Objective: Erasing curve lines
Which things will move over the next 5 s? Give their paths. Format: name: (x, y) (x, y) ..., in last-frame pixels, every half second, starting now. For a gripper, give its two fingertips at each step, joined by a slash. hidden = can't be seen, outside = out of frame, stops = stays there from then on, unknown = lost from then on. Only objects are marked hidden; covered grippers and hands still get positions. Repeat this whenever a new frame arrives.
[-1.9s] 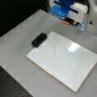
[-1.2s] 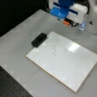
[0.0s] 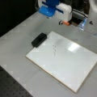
gripper: (49, 18)/(60, 24) (42, 17)/(53, 23) (36, 18)/(45, 23) (33, 20)/(42, 25) (32, 23)/(41, 28) (33, 25)/(42, 30) (34, 27)/(43, 32) (34, 30)/(43, 35) (34, 31)/(43, 35) (34, 32)/(43, 37) (34, 35)/(43, 39)

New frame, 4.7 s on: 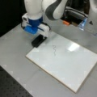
black whiteboard eraser: (39, 40) (39, 40) (39, 40) (39, 40) (39, 38) (39, 36) (39, 33) (40, 32) (41, 32) (43, 32) (47, 33)
gripper: (34, 33)/(43, 38) (34, 35)/(43, 40) (35, 37)/(43, 42) (34, 38)/(43, 42) (35, 40)/(43, 44) (36, 41)/(41, 43) (36, 37)/(41, 40) (36, 31)/(41, 33) (38, 31)/(41, 34) (40, 32)/(43, 36) (42, 31)/(44, 34)

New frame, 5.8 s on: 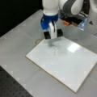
black whiteboard eraser: (53, 34) (54, 36) (55, 37) (55, 38) (55, 40) (55, 42) (55, 44) (54, 45) (56, 48) (57, 51) (57, 55)
gripper: (51, 33)/(52, 37) (52, 36)/(53, 40) (52, 37)/(53, 41) (52, 38)/(54, 41) (52, 40)/(53, 44) (53, 42)/(54, 45) (52, 43)/(53, 47) (52, 45)/(53, 48) (54, 47)/(55, 51) (54, 50)/(56, 54) (54, 54)/(56, 58)

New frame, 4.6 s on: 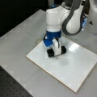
black whiteboard eraser: (57, 52) (57, 56) (59, 57) (60, 58) (62, 51) (61, 44) (54, 36) (48, 31) (41, 31) (36, 34) (35, 37)
gripper: (54, 51)/(56, 55) (54, 55)/(56, 59) (57, 57)/(60, 62) (57, 57)/(59, 61) (59, 50)/(61, 54) (58, 44)/(61, 48) (52, 34)/(55, 39) (45, 31)/(49, 34) (39, 31)/(43, 35) (32, 34)/(38, 37) (32, 37)/(37, 40)

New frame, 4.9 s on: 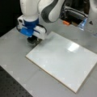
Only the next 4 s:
black whiteboard eraser: (35, 37) (36, 38) (36, 40) (37, 41) (37, 41) stops
gripper: (32, 37)/(37, 39) (32, 39)/(37, 41) (33, 40)/(38, 43) (33, 41)/(38, 43) (33, 41)/(38, 43) (33, 41)/(39, 43) (32, 39)/(40, 43) (33, 32)/(41, 37) (39, 31)/(47, 36)

